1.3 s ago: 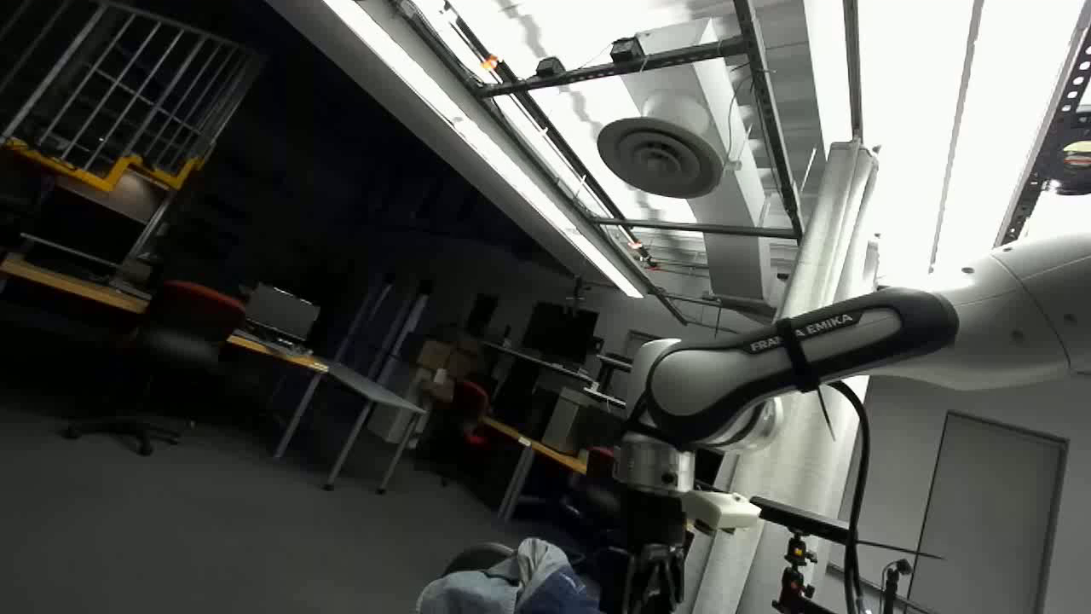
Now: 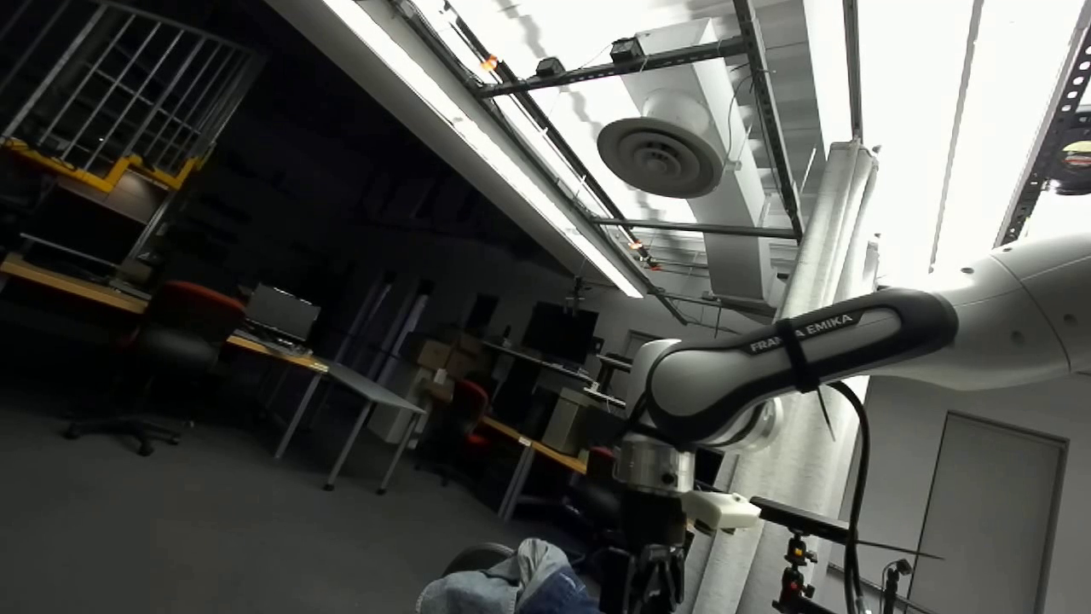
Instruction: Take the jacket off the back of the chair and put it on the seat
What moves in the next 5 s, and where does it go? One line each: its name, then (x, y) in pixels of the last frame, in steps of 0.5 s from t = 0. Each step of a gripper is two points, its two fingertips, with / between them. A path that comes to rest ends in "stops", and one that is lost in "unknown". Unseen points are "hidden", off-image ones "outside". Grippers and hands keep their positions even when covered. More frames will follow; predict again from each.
black robot gripper: (626, 612)/(673, 612) (620, 610)/(667, 612) (611, 576)/(657, 592) (603, 537)/(650, 565) (597, 516)/(645, 547) (591, 508)/(640, 539) (573, 529)/(622, 556) (558, 533)/(605, 559) (543, 544)/(583, 569) (538, 544)/(556, 559) (548, 516)/(564, 528)

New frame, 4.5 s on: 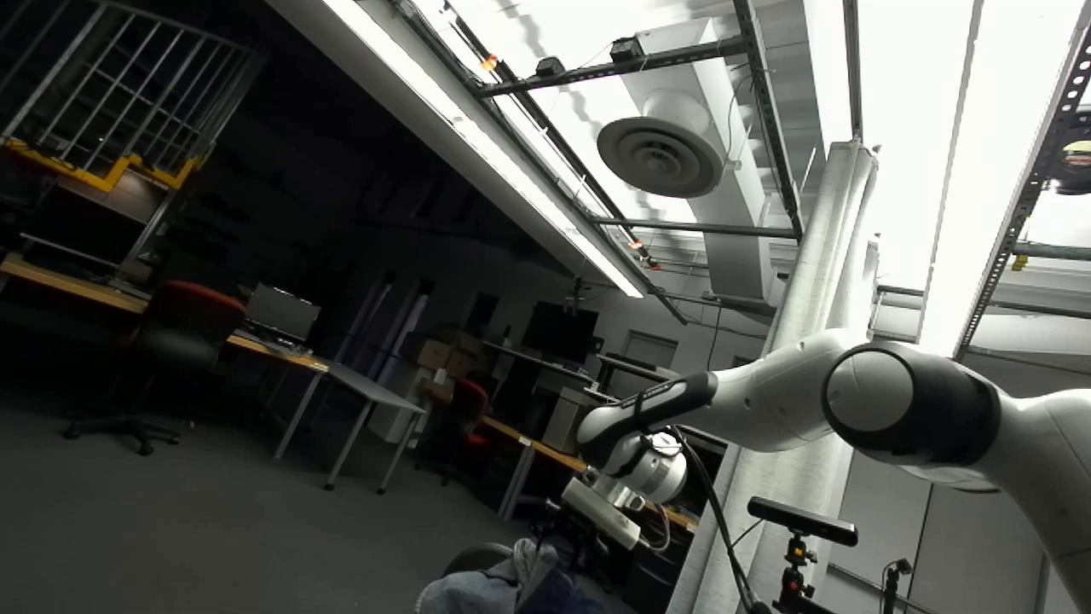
blue denim jacket: (511, 590) (519, 579) (527, 567) (528, 552) (518, 529) (496, 504) (437, 490) hidden hidden hidden hidden
black robot gripper: (537, 546)/(556, 561) (547, 518)/(563, 530) (557, 489)/(571, 500) (558, 451)/(569, 460) (539, 391)/(547, 404) (528, 336)/(538, 351) (511, 303)/(523, 318) (503, 285)/(520, 304) (503, 273)/(528, 300) (503, 262)/(537, 296) (506, 359)/(539, 389)

